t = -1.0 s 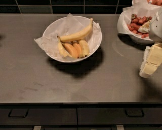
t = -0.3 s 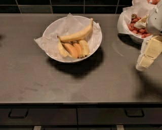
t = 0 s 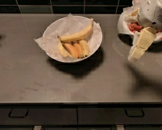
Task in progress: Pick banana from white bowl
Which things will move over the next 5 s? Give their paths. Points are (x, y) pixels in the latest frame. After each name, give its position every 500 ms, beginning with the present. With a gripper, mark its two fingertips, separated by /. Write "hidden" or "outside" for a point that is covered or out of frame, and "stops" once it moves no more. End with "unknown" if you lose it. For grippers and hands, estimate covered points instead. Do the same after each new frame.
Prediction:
robot gripper: (131, 60)/(126, 19) (120, 49)/(113, 11) (116, 45)/(109, 7) (107, 42)/(101, 7) (95, 39)/(88, 8) (90, 39)/(84, 12) (85, 39)/(80, 15) (81, 40)/(76, 18) (76, 41)/(71, 20) (75, 43)/(72, 24) (73, 44)/(72, 28)

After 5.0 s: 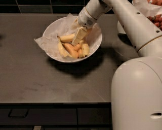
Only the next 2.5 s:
large yellow banana: (78, 34) (78, 35) (79, 35) (79, 34) (79, 31) (80, 28)
robot gripper: (73, 44)/(72, 28) (73, 42)/(72, 32) (73, 42)/(72, 33) (74, 41)/(73, 32) (75, 37)/(74, 28) (77, 33)/(75, 23)

